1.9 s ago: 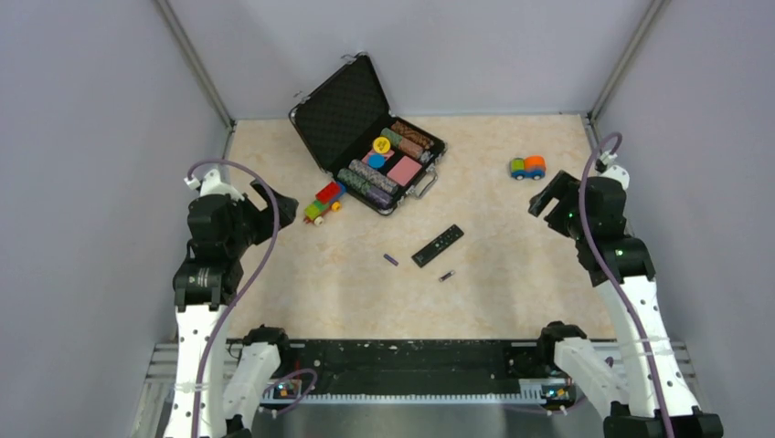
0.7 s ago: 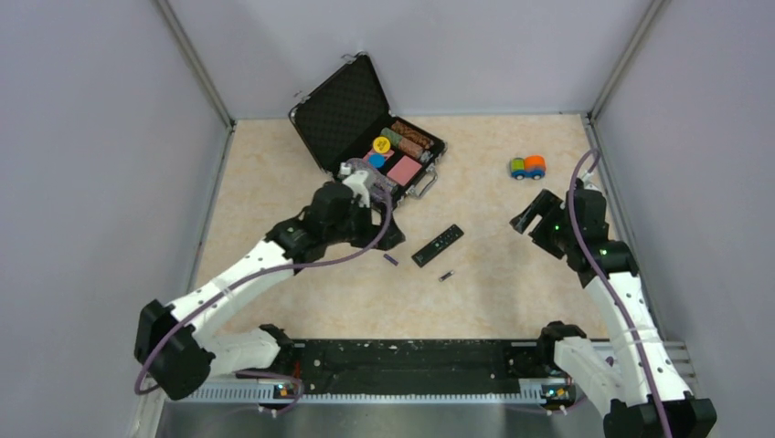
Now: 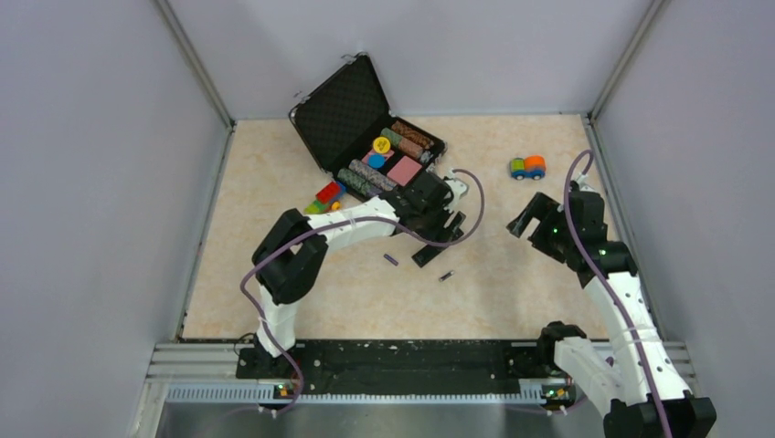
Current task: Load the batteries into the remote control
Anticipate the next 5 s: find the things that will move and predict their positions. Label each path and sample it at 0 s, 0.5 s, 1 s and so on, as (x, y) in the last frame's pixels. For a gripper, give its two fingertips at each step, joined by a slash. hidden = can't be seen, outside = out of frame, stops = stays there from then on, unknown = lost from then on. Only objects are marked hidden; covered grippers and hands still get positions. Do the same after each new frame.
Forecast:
black remote control: (437, 246) (437, 246) (436, 241) (434, 224) (438, 211) (445, 206) (448, 209) (449, 210) (446, 203) (446, 197) (443, 197)
robot's left gripper: (426, 227)/(447, 243) (426, 235)/(443, 250) (430, 236)/(440, 245) (430, 225)/(442, 232) (430, 212)/(444, 214) (439, 207)/(454, 205) (443, 211)/(457, 207) (443, 211)/(457, 207) (433, 198)/(462, 190) (429, 183)/(458, 174) (427, 187)/(451, 180)
robot's right gripper: (510, 225)/(538, 242) (509, 229)/(536, 245) (509, 231)/(536, 247) (506, 220)/(532, 238) (481, 229)/(501, 243) (442, 228)/(464, 233) (444, 219)/(459, 224) (445, 223)/(447, 223) (447, 224)/(449, 224) (448, 217)/(451, 216) (451, 212)/(453, 211)

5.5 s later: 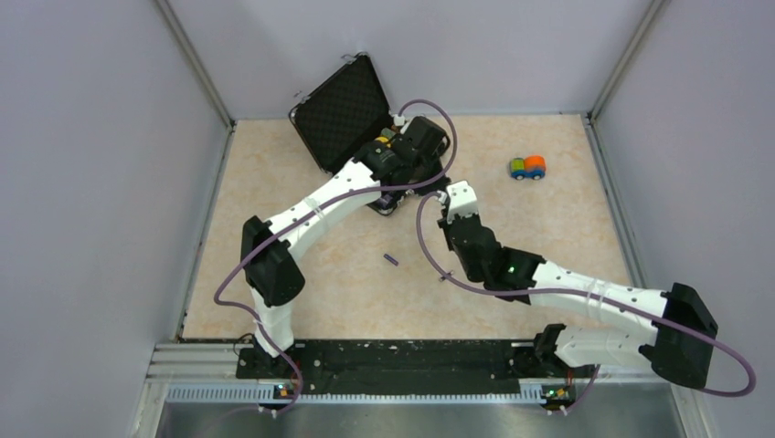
black remote control: (441, 196) (428, 203) (409, 190) (370, 185) (369, 185) (374, 188) (373, 188) (372, 193) (373, 195) (371, 197) (368, 200)
robot's left gripper: (444, 187)/(446, 186) (424, 188)/(428, 187) (400, 162)/(404, 160) (358, 163)/(361, 161) (356, 166)/(358, 163) (359, 182)/(367, 171) (364, 169)/(364, 166) (365, 175)/(367, 172) (369, 178)/(372, 176) (370, 179)/(374, 177) (365, 185)/(369, 183)
robot's right gripper: (451, 215)/(453, 214) (439, 217)/(476, 208) (415, 208)/(446, 214) (386, 190)/(404, 204) (376, 193)/(378, 200) (379, 195)/(380, 197) (379, 194)/(379, 198) (384, 203)/(388, 212) (390, 210)/(394, 216) (391, 213)/(395, 219) (392, 218)/(394, 221)

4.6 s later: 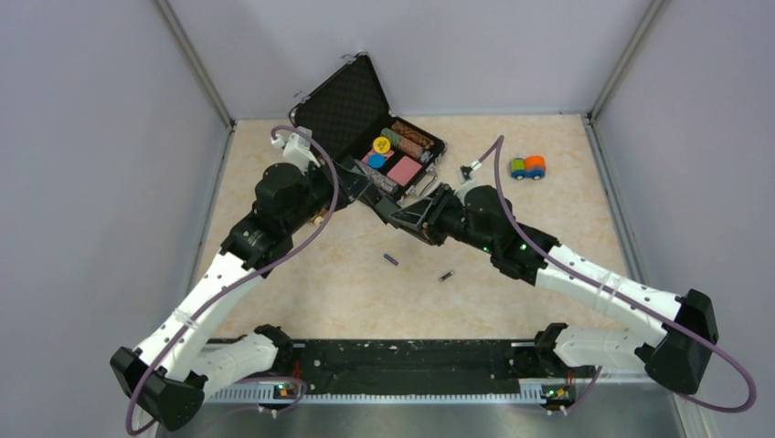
black remote control: (371, 197) (367, 201) (363, 204) (357, 214) (380, 215) (381, 211) (362, 207) (354, 212) (348, 214) (339, 208) (337, 209)
black battery cover: (385, 211) (381, 211) (403, 199) (470, 223) (479, 250) (480, 260) (480, 260) hidden hidden (480, 260) (480, 260)
robot's left gripper: (367, 180)/(371, 178) (365, 187)/(369, 185) (358, 189)/(362, 188) (356, 202)/(360, 200) (386, 197)/(389, 198) (387, 194)/(391, 196) (363, 191)/(367, 192) (352, 195)/(357, 195) (344, 198)/(349, 197) (337, 195)/(341, 194) (334, 195)/(338, 194)
robot's right gripper: (391, 215)/(396, 220) (391, 216)/(393, 218) (406, 192)/(407, 194) (472, 226)/(474, 228) (480, 256)/(482, 258) (480, 260)/(498, 274) (457, 238)/(476, 247) (445, 262)/(462, 270) (442, 265)/(454, 272) (448, 273)/(453, 277) (448, 273)/(452, 276)

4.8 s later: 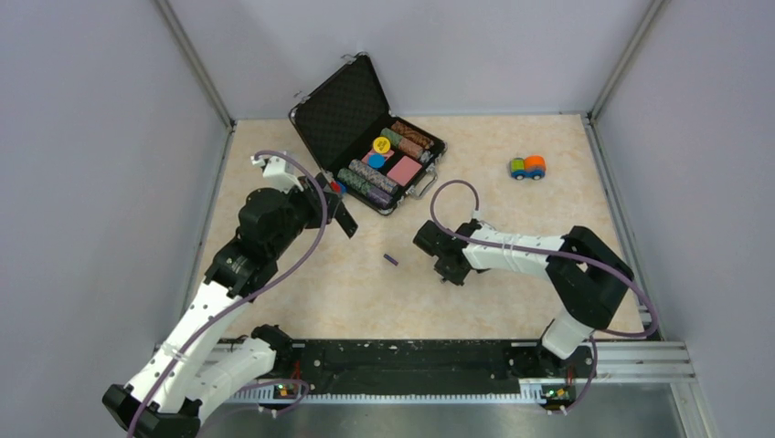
black remote control: (338, 208) (341, 211) (365, 217) (400, 209) (408, 199) (407, 195) stops
black battery: (446, 276) (446, 271) (441, 238) (430, 199) (419, 198) (414, 200) stops
robot's left gripper: (334, 195)/(338, 194) (332, 195)/(337, 195) (363, 203)/(367, 203) (408, 188)/(410, 188) (411, 175)/(411, 174) stops
robot's right gripper: (447, 273)/(453, 277) (449, 273)/(450, 273) (441, 229)/(442, 229) (429, 191)/(429, 191) (415, 189)/(416, 189) (411, 193)/(411, 192) (412, 199)/(413, 199) (412, 203)/(412, 202) (407, 207)/(412, 202) (404, 209)/(418, 197) (408, 200)/(441, 187)

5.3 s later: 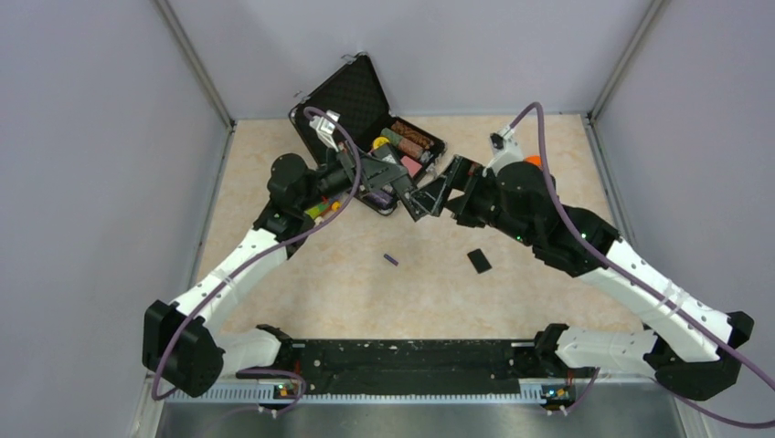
robot's right gripper: (412, 194)/(444, 202) (408, 186)/(429, 207) (414, 178)/(431, 200) (427, 179)/(437, 195) (420, 183)/(430, 197) (417, 185)/(427, 199) (410, 179)/(428, 202) (401, 183)/(420, 205) (401, 184)/(415, 201) (405, 187)/(413, 201) (410, 192)/(416, 205)

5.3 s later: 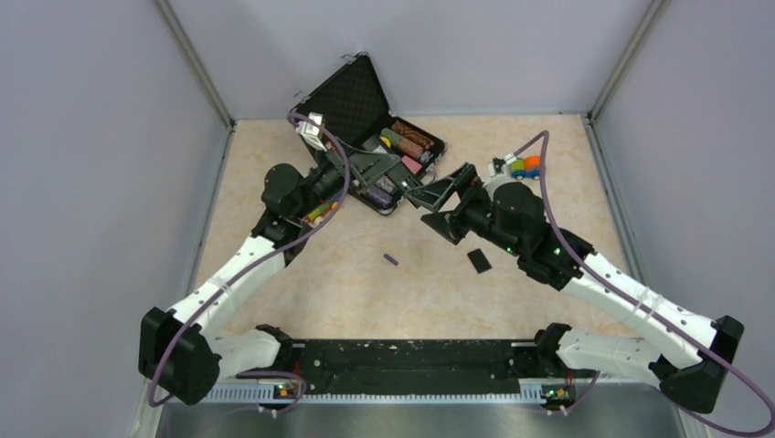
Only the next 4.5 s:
black remote control: (398, 179) (370, 190) (332, 209) (312, 203) (298, 200) (306, 201) (315, 203) stops
black battery: (409, 190) (379, 200) (341, 219) (321, 213) (310, 209) (318, 211) (326, 212) stops
purple battery: (390, 259) (390, 259) (390, 259) (390, 259) (391, 259) (412, 258) (442, 266) (454, 273) stops
robot's left gripper: (398, 157)/(398, 155) (366, 171)/(368, 170) (326, 193)/(330, 191) (304, 188)/(308, 186) (288, 185)/(293, 183) (297, 187)/(301, 184) (307, 190)/(312, 187) stops
robot's right gripper: (408, 191)/(422, 214) (417, 196)/(437, 211) (385, 250)/(408, 246) (383, 258)/(394, 251) (389, 261)/(394, 258) (414, 256)/(415, 256) (454, 274)/(454, 275) (452, 267)/(458, 276) (447, 227)/(462, 229) (463, 263)/(469, 248)

